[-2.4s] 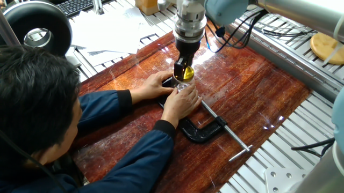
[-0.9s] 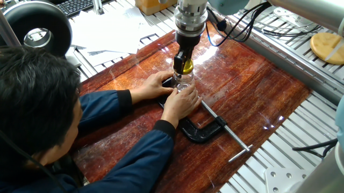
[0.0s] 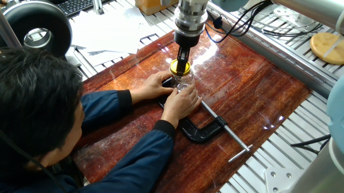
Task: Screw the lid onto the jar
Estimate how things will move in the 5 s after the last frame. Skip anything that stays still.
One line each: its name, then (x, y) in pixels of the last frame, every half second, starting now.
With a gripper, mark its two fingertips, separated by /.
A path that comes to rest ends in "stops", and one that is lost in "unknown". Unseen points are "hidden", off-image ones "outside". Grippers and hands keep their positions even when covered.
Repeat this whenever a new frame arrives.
gripper: (179, 74)/(181, 63) (183, 73)/(184, 62) (185, 76)/(185, 65) (185, 78)/(185, 66) (184, 77)/(183, 65) (184, 80)/(183, 65) (184, 82)/(183, 65) (187, 82)/(181, 65) (189, 80)/(177, 65) (190, 79)/(174, 67) (193, 78)/(175, 67)

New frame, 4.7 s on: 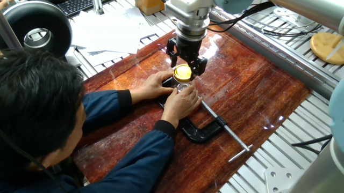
gripper: (191, 79)/(174, 67) (193, 78)/(175, 66) (193, 78)/(175, 67) (193, 79)/(175, 68) (193, 80)/(176, 69) (193, 81)/(177, 71) (193, 82)/(179, 72) (193, 83)/(180, 73) (193, 84)/(182, 73) (192, 84)/(180, 69) (191, 83)/(180, 68)

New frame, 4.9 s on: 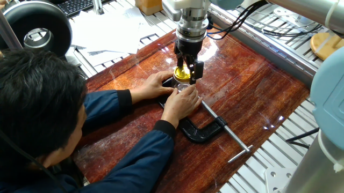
gripper: (191, 83)/(180, 68) (191, 84)/(181, 68) (193, 84)/(183, 69) (193, 85)/(185, 70) (194, 86)/(187, 71) (196, 85)/(189, 71) (198, 85)/(191, 71) (202, 85)/(194, 71) (205, 87)/(197, 73) (209, 85)/(201, 71) (208, 78)/(199, 63)

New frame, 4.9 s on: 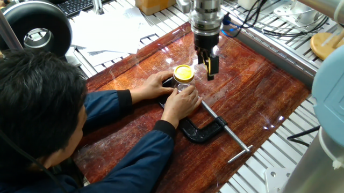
gripper: (209, 80)/(200, 65) (199, 75)/(190, 60) (193, 77)/(184, 62) (190, 79)/(181, 64) (189, 80)/(180, 65) (189, 81)/(181, 66) (190, 82)/(182, 67) (192, 83)/(183, 68) (193, 83)/(184, 68) (196, 83)/(186, 68) (199, 83)/(189, 69)

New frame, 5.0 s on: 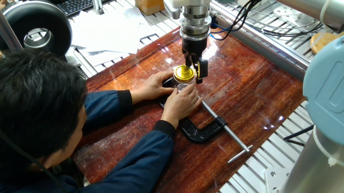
gripper: (198, 83)/(188, 69) (201, 85)/(191, 70) (204, 84)/(194, 69) (202, 79)/(192, 65) (195, 78)/(186, 63) (191, 78)/(182, 63) (189, 80)/(180, 65) (189, 82)/(180, 66) (190, 83)/(181, 67) (192, 83)/(183, 67) (193, 83)/(184, 67)

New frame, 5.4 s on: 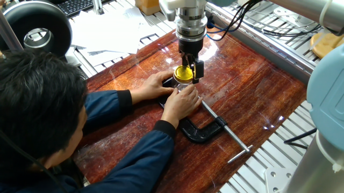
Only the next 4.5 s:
gripper: (195, 83)/(185, 68) (197, 84)/(188, 68) (201, 84)/(191, 69) (202, 81)/(192, 66) (193, 78)/(183, 62) (189, 79)/(178, 63) (189, 82)/(177, 65) (189, 82)/(178, 66) stops

